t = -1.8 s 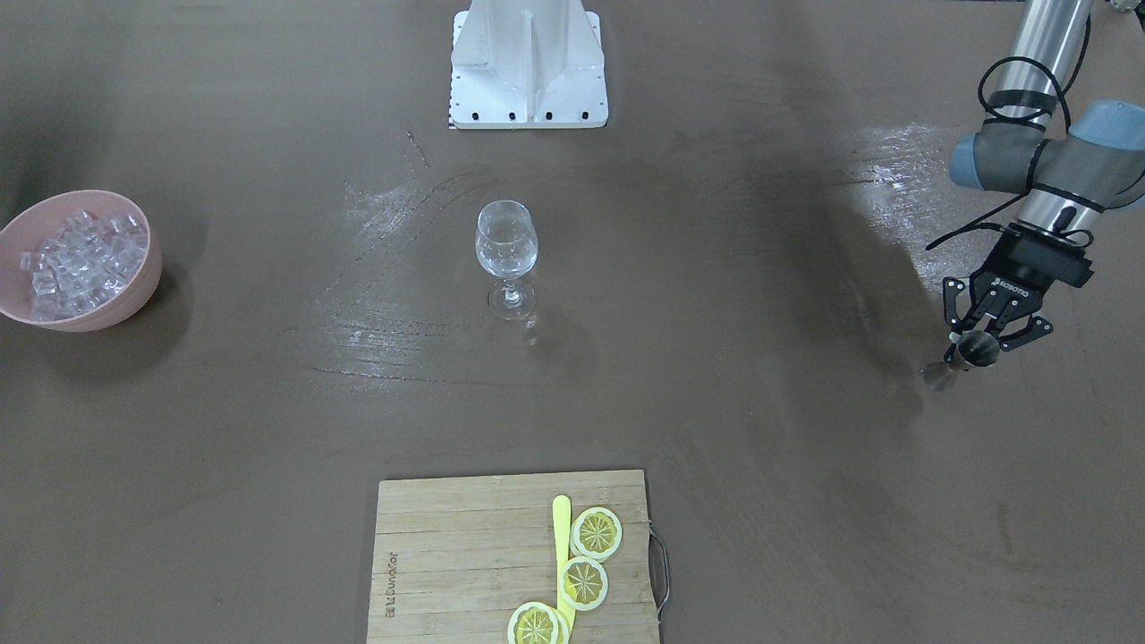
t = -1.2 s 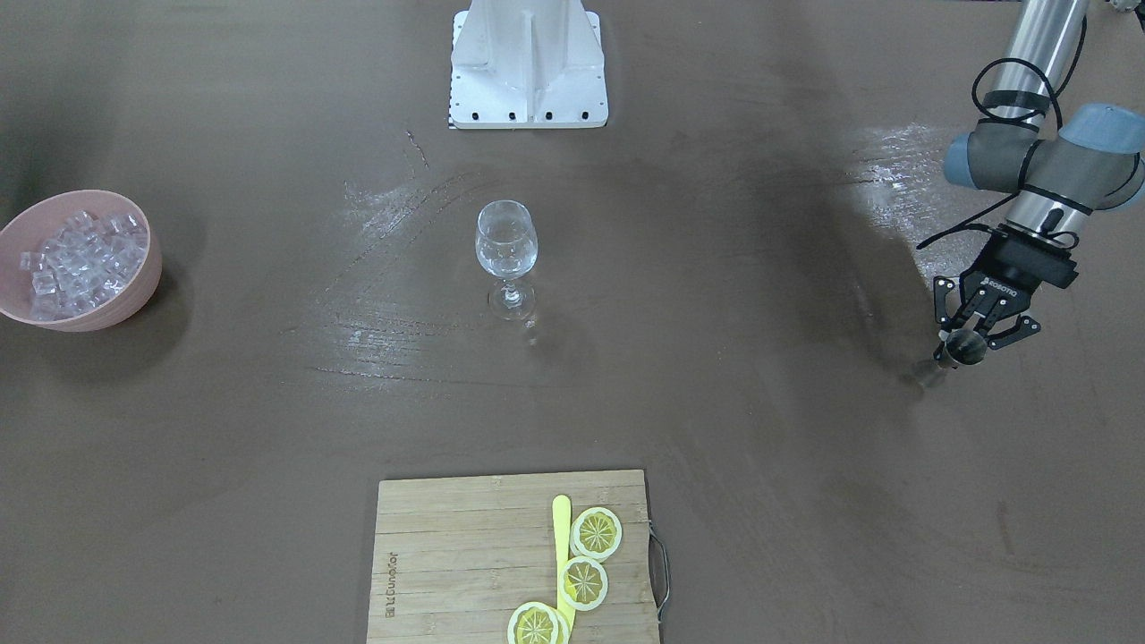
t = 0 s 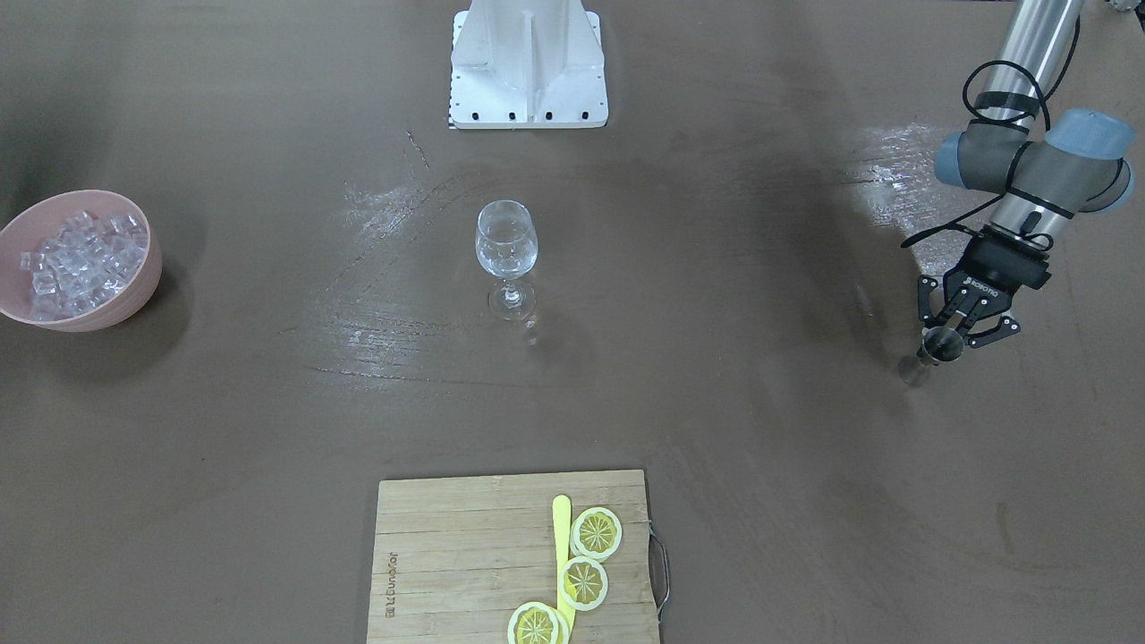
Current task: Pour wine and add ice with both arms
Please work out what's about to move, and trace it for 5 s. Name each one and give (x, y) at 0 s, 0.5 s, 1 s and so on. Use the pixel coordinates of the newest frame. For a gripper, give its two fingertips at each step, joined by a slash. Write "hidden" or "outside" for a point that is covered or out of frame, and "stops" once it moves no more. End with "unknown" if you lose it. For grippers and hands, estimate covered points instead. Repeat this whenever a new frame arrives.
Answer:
robot's left gripper: (931, 364)/(920, 357) (932, 365)/(919, 358) (935, 366)/(914, 355) (938, 367)/(911, 352) (951, 367)/(900, 338) (961, 354)/(904, 318) (1010, 323)/(955, 285) (1105, 306)/(1046, 271) outside/(1111, 299) outside outside

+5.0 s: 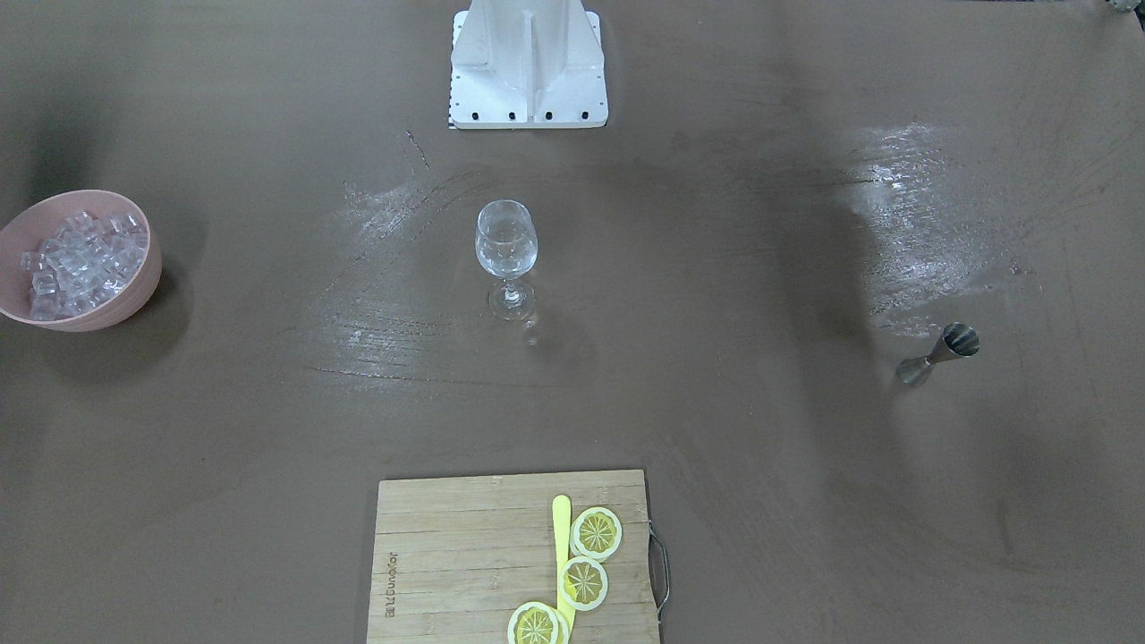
robot's right gripper: outside (13, 236)/outside (86, 260)/(19, 255) (100, 281)/(41, 274) (88, 278)/(50, 273) (105, 271)/(64, 267) (97, 262)/(75, 260) (86, 258)/(85, 258) (102, 259)/(69, 256) (106, 262)/(56, 257) (103, 265)/(58, 260)

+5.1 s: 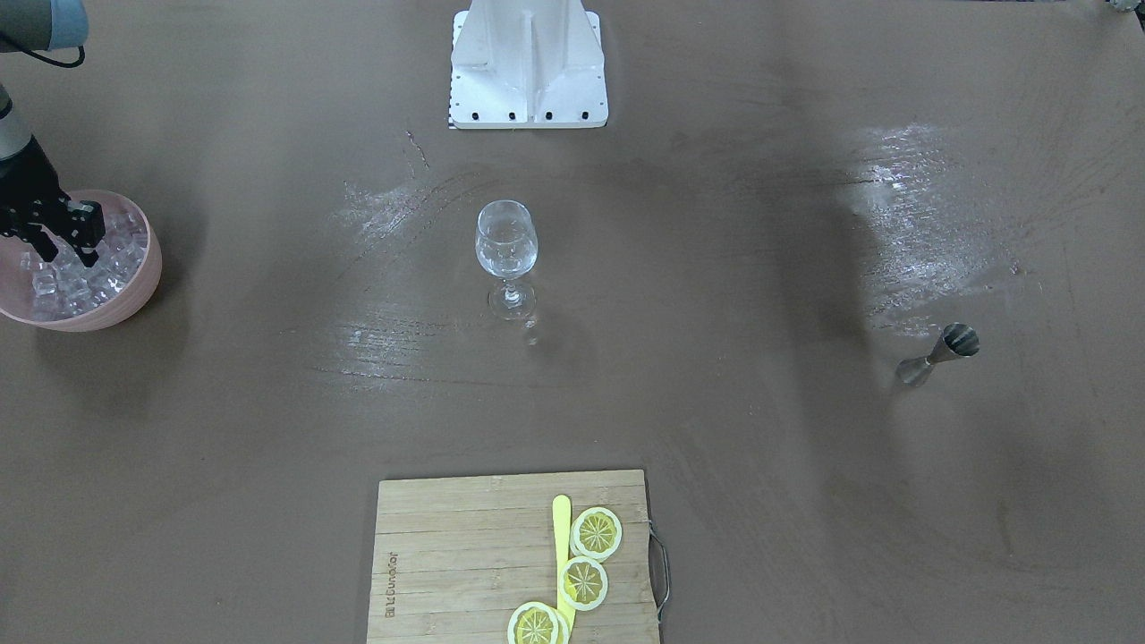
clear ice cube: (82, 256) (81, 257) (103, 266) (167, 289) (296, 283) (357, 254) (408, 222) (459, 189) (483, 182) (496, 195) (501, 224)
robot's right gripper: (102, 265)/(61, 261) (98, 265)/(80, 263) (112, 263)/(93, 262) (189, 288)/(170, 290) (320, 286)/(299, 288) (416, 240)/(395, 242) (464, 202)/(442, 203) (484, 184)/(463, 184) (505, 182)/(484, 182) (513, 177)/(493, 178) (523, 172)/(495, 173)

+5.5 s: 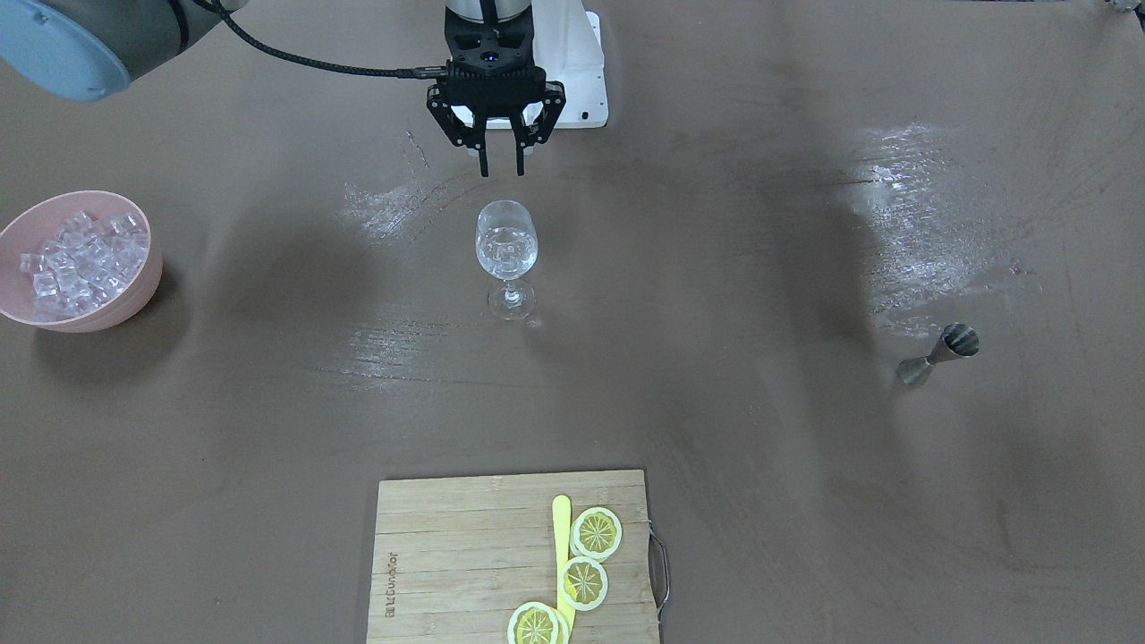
robot's right gripper: (526, 171)/(493, 173) (526, 171)/(487, 173) (469, 179)/(385, 183) (270, 231)/(175, 237) (22, 250)/outside outside outside outside outside stops

